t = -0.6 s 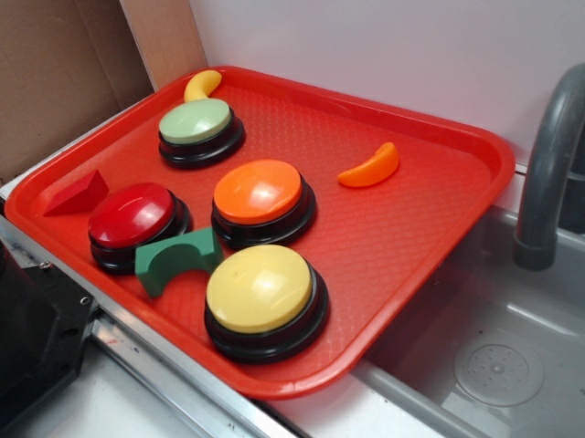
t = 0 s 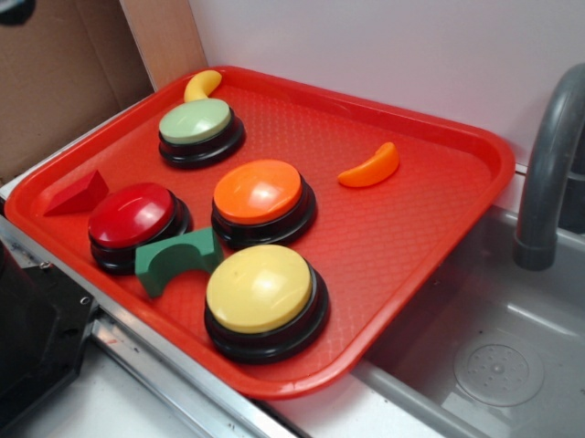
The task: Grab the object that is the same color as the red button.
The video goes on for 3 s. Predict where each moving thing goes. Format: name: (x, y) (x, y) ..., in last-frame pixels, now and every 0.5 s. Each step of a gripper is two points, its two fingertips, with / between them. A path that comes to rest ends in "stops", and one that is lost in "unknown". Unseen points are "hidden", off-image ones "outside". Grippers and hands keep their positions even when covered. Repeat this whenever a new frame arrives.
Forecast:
robot's right gripper: outside/(15, 5) (7, 15)/(10, 63) (44, 86)/(29, 131) (76, 142)/(57, 188) (95, 161)/(79, 205) (104, 183)/(88, 215) (98, 153)/(94, 186)

